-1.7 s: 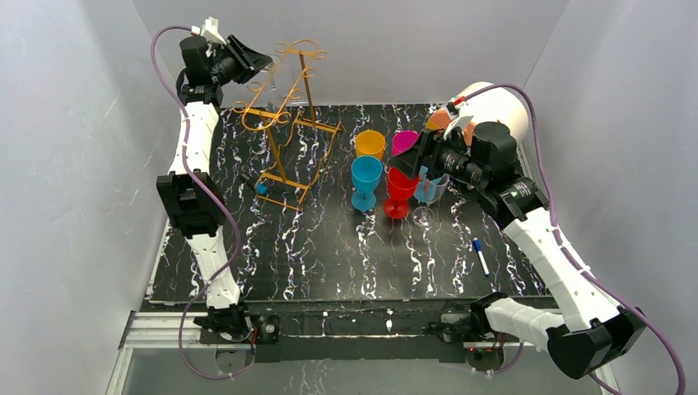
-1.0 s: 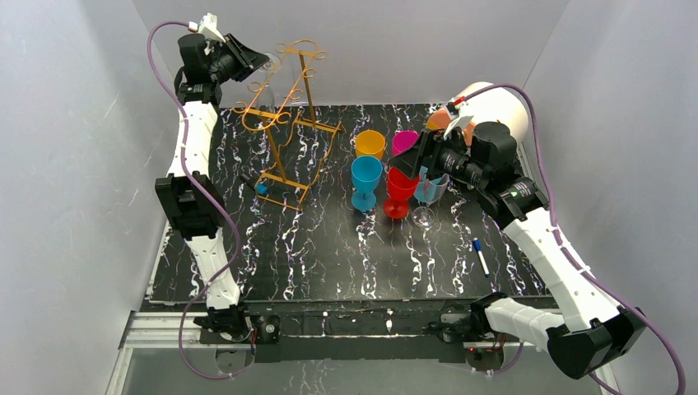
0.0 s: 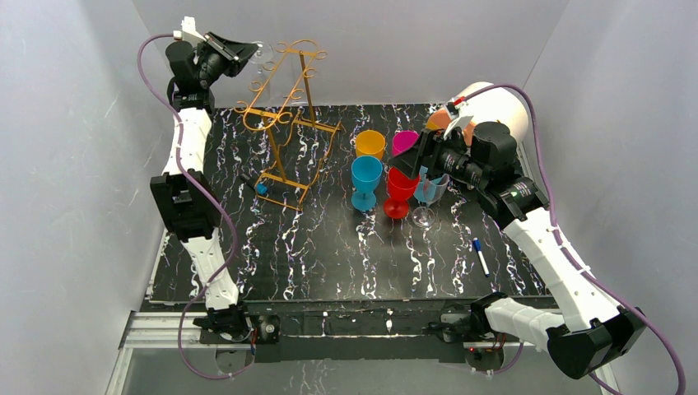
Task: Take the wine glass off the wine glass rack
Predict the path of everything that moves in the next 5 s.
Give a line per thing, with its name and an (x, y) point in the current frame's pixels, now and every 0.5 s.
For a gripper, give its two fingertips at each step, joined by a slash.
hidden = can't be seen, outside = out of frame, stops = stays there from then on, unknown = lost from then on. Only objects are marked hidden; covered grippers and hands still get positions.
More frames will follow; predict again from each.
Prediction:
clear wine glass: (254, 79) (245, 83) (220, 98) (193, 123) (201, 173) (243, 196) (280, 204) (303, 199) (310, 197) (316, 195) (321, 190)
robot's left gripper: (256, 46)/(257, 44) (252, 54)/(252, 53) (230, 49)/(231, 47) (190, 80)/(191, 79) (205, 139)/(207, 138) (260, 173)/(262, 171) (297, 186)/(299, 185) (316, 187)/(317, 188) (324, 184)/(325, 184) (318, 189)/(322, 191) (316, 204)/(321, 207)
robot's right gripper: (389, 159)/(407, 156) (389, 159)/(408, 156) (389, 159)/(407, 156) (388, 159)/(407, 156) (386, 158)/(404, 154) (378, 160)/(392, 157) (363, 169)/(372, 169) (338, 188)/(343, 186) (326, 195)/(327, 195) stops

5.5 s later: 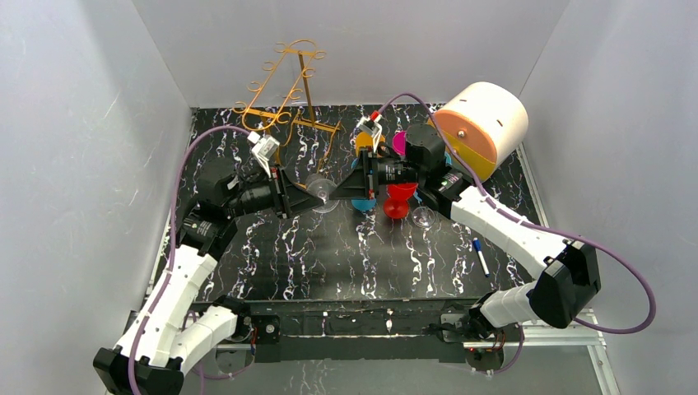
clear wine glass: (320, 190) (318, 183) (318, 193) (319, 195) (323, 192) (341, 190) (351, 205) (348, 213) (347, 217) (346, 221) (345, 223)
robot's left gripper: (322, 199)/(324, 201) (325, 205)/(325, 205) (325, 216)/(325, 217) (315, 236)/(316, 238) (324, 225)/(324, 227) (327, 239)/(327, 241) (325, 254)/(324, 256) (321, 262)/(320, 264) (320, 266)/(319, 268) stops
robot's right gripper: (329, 195)/(329, 195) (329, 196)/(329, 196) (333, 198)/(334, 193) (346, 171)/(359, 163) (355, 167)/(371, 163) (370, 161)/(382, 160) (375, 161)/(384, 162) (369, 172)/(372, 175) (359, 187)/(361, 188) (356, 191)/(357, 191) (350, 192)/(351, 192)

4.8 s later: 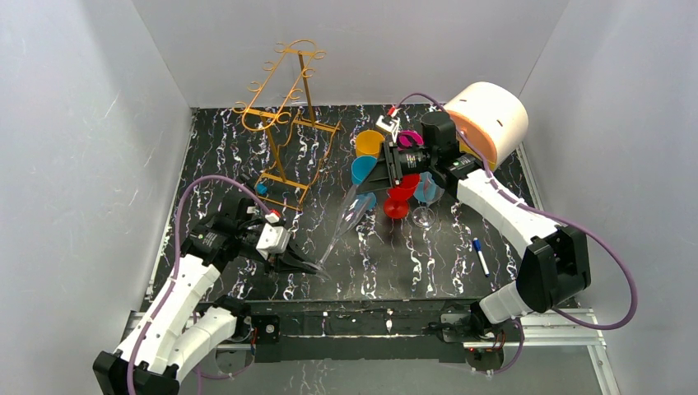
robot's left gripper: (318, 268)/(317, 270) (316, 268)/(315, 270) (315, 266)/(314, 268) (313, 261)/(313, 263) (313, 263)/(312, 265) (312, 265)/(311, 267) (310, 265)/(310, 268) (309, 261)/(309, 265) (307, 243)/(305, 270) (307, 235)/(305, 275) (302, 214)/(308, 257)

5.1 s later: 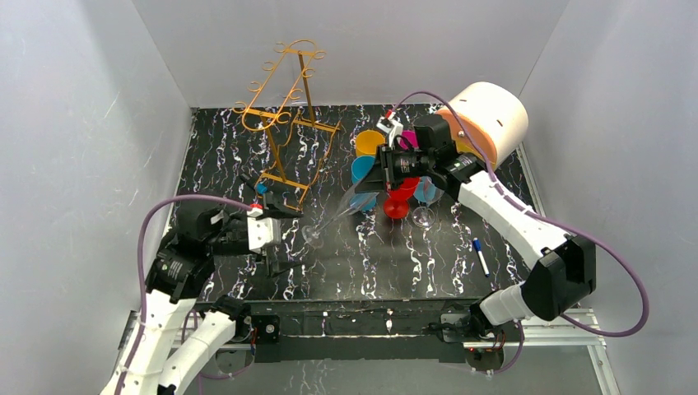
clear wine glass: (344, 210) (354, 208) (364, 207) (370, 204) (375, 206) stops
robot's left gripper: (304, 216)/(309, 259) (252, 175)/(287, 194) (214, 177)/(255, 176) (216, 180)/(256, 179) (224, 181)/(263, 182) (225, 180)/(264, 182) (225, 179)/(265, 181) (226, 187)/(265, 188) (229, 191)/(266, 188) (199, 191)/(236, 180) (174, 182)/(210, 163)
robot's right gripper: (355, 189)/(355, 189) (359, 190)/(359, 190) (349, 212)/(349, 212) (361, 202)/(361, 202) (368, 202)/(368, 202) (368, 199)/(369, 198) (365, 200)/(376, 192) (366, 192)/(394, 175) (415, 157)/(450, 153) (449, 155)/(480, 162) (450, 149)/(481, 156)

